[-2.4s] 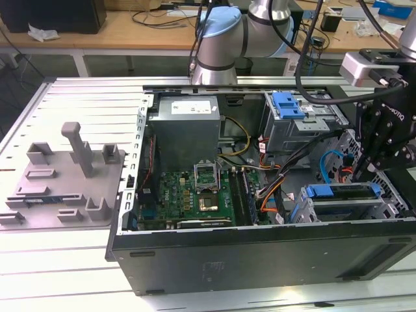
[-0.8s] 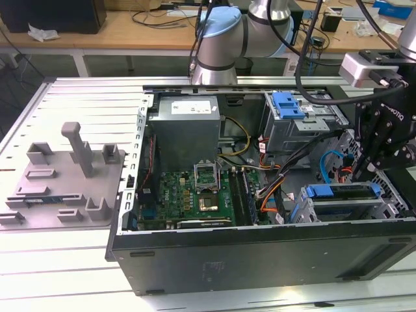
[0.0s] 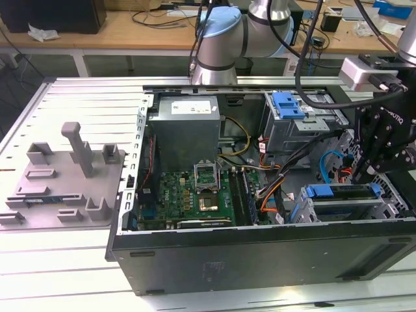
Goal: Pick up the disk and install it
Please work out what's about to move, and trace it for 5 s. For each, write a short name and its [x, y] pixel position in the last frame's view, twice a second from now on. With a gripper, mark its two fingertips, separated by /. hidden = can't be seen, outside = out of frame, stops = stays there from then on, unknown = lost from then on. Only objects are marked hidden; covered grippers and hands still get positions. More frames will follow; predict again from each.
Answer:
gripper: [358, 177]/[360, 180] [357, 178]/[359, 181] [356, 178]/[359, 182] [356, 179]/[358, 183] [355, 180]/[357, 184] [355, 181]/[357, 184] [354, 182]/[356, 186] [354, 184]/[356, 187] [354, 181]/[358, 186] [359, 172]/[364, 179] [366, 162]/[371, 169]

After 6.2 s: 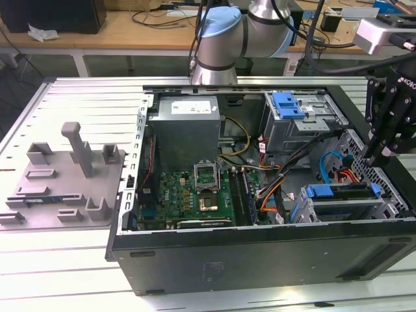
gripper: [368, 158]/[374, 165] [368, 158]/[374, 165] [368, 157]/[373, 164] [366, 154]/[371, 160] [364, 153]/[370, 158] [358, 146]/[367, 154] [354, 149]/[363, 157] [350, 151]/[357, 159] [347, 153]/[355, 160] [344, 155]/[351, 163] [343, 157]/[349, 164]

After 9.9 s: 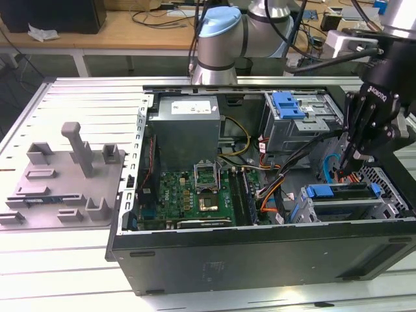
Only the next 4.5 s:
gripper: [346, 167]/[347, 169] [348, 169]/[350, 172] [349, 171]/[350, 174] [348, 172]/[349, 175] stops

